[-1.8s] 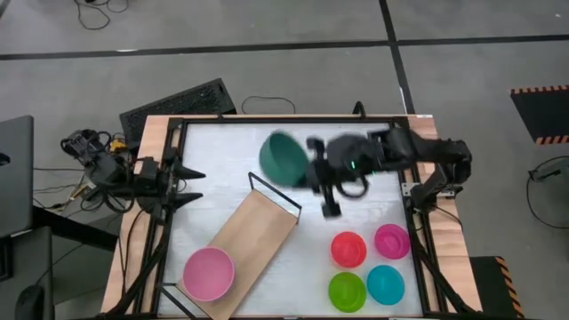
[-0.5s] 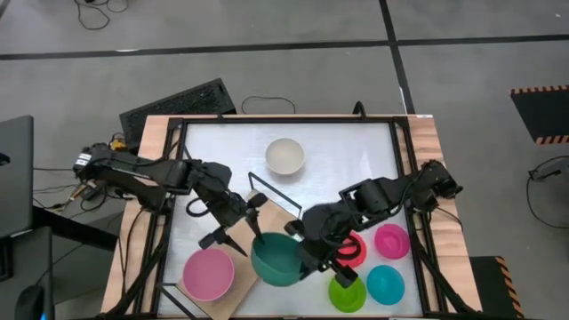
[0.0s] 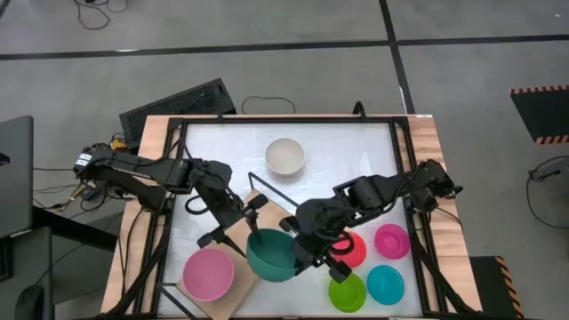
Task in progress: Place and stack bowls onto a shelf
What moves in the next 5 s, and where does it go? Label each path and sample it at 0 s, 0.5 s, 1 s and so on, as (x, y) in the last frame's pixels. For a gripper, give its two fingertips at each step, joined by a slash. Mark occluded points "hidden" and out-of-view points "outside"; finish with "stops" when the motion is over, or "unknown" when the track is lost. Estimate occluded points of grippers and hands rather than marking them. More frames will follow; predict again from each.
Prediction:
dark green bowl: (272, 255) (264, 254) (244, 225) (214, 236) (192, 262) (193, 271) (199, 272) (204, 271) stops
robot's left gripper: (261, 245)/(247, 256) (248, 255)/(248, 256) (238, 241)/(238, 241) (180, 261)/(180, 261) (170, 258)/(170, 258) (176, 261)/(176, 261) (180, 264)/(180, 264) (184, 264)/(182, 263) (192, 259)/(182, 255) (188, 268)/(185, 269) (195, 264)/(195, 264)
robot's right gripper: (295, 274)/(295, 273) (287, 266)/(284, 261) (293, 257)/(283, 240) (304, 243)/(295, 226) (298, 234)/(291, 217) (296, 229)/(289, 212) (299, 230)/(292, 213) (299, 230)/(292, 213) (299, 230)/(292, 213) (302, 227)/(298, 210) (303, 225)/(298, 208)

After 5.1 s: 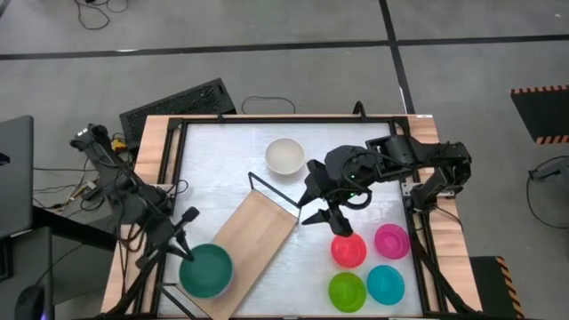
white bowl: (284, 156) (284, 156) (284, 156) (284, 156) (284, 156) (284, 156) (290, 146) (295, 136) (293, 154) (282, 218) (276, 267)
robot's left gripper: (195, 261)/(195, 261) (198, 264)/(198, 264) (201, 264)/(201, 264) (199, 264)/(199, 264) (198, 226)/(198, 226) (197, 205)/(194, 212) (202, 202)/(200, 212) (201, 195)/(200, 205) (197, 184)/(195, 194) (216, 219)/(210, 230) (240, 252)/(232, 259)
robot's right gripper: (302, 223)/(297, 207) (299, 216)/(296, 200) (298, 212)/(295, 196) (296, 207)/(294, 192) (286, 161)/(290, 147) (293, 171)/(291, 158) (294, 178)/(292, 166) (298, 168)/(298, 167) (301, 172)/(301, 172) (299, 248)/(299, 247) (299, 294)/(299, 294)

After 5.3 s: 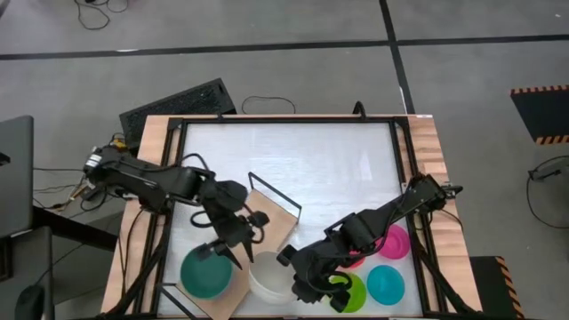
white bowl: (273, 277) (272, 271) (266, 262) (242, 239) (215, 239) (199, 264) (200, 270) (202, 272) stops
robot's left gripper: (252, 264)/(243, 269) (250, 276)/(247, 277) (251, 274)/(251, 274) (237, 258)/(237, 259) (184, 262)/(184, 262) (167, 268)/(167, 268) (177, 267)/(177, 267) (177, 270)/(177, 270) (183, 269)/(183, 269) (182, 265)/(180, 265) (189, 258)/(180, 257)
robot's right gripper: (297, 298)/(297, 298) (297, 298)/(296, 298) (288, 295)/(281, 285) (296, 275)/(286, 256) (312, 256)/(306, 236) (305, 242)/(301, 223) (304, 240)/(300, 221) (303, 238)/(300, 219) (302, 237)/(299, 218) (302, 236)/(299, 218) (296, 235)/(294, 216)

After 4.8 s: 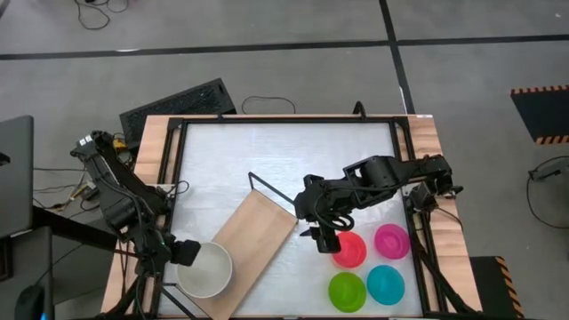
robot's left gripper: (185, 263)/(178, 261) (183, 270)/(177, 271) (187, 268)/(187, 268) (188, 264)/(188, 264) (189, 264)/(189, 264) (190, 266)/(190, 266) (176, 216)/(175, 219) (174, 167)/(173, 172) (194, 175)/(193, 180) (262, 202)/(261, 208) (297, 212)/(297, 217)
robot's right gripper: (301, 235)/(298, 216) (296, 235)/(293, 216) (293, 227)/(291, 208) (291, 222)/(290, 204) (291, 222)/(290, 204) (290, 223)/(290, 204) (319, 227)/(325, 212) (342, 234)/(349, 220) (355, 235)/(365, 226) (353, 234)/(364, 226) (363, 235)/(375, 229)

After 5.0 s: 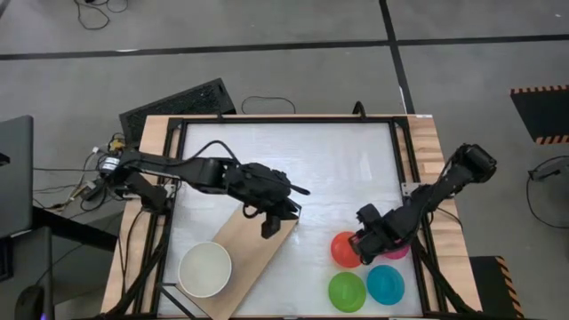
small red bowl: (349, 249) (349, 249) (349, 249) (349, 249) (349, 249) (341, 250) (328, 252) (316, 256) (306, 260) stops
small magenta bowl: (392, 241) (392, 241) hidden (391, 241) (387, 242) (376, 241) (361, 238) (348, 239) (337, 240) stops
robot's left gripper: (297, 212)/(297, 217) (297, 210)/(297, 216) (290, 221)/(289, 227) (289, 221)/(288, 226) (290, 220)/(289, 225) (289, 217)/(288, 223) (285, 216)/(285, 221) (285, 216)/(284, 221) (281, 209)/(281, 215) (284, 239)/(283, 245) (295, 241)/(295, 247)
robot's right gripper: (363, 235)/(375, 229) (391, 236)/(391, 236) (386, 248)/(386, 248) (380, 239)/(380, 239) (379, 246)/(379, 246) (352, 240)/(352, 240) (363, 237)/(363, 237) (330, 245)/(330, 245) (332, 241)/(332, 241) (361, 248)/(361, 248) (363, 251)/(363, 251)

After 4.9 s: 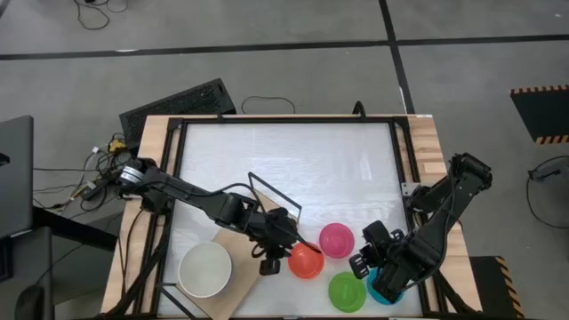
small red bowl: (306, 260) (306, 260) (306, 260) (306, 260) (306, 260) (304, 262) (296, 263) (288, 264) (275, 244) (259, 218) (250, 213)
robot's left gripper: (293, 249)/(292, 254) (300, 238)/(301, 244) (304, 243)/(305, 258) (305, 237)/(307, 252) (302, 238)/(303, 252) (300, 247)/(301, 247) (304, 255)/(304, 255) (299, 253)/(299, 253) (259, 208)/(259, 208) (248, 197)/(248, 197) (245, 199)/(245, 199)

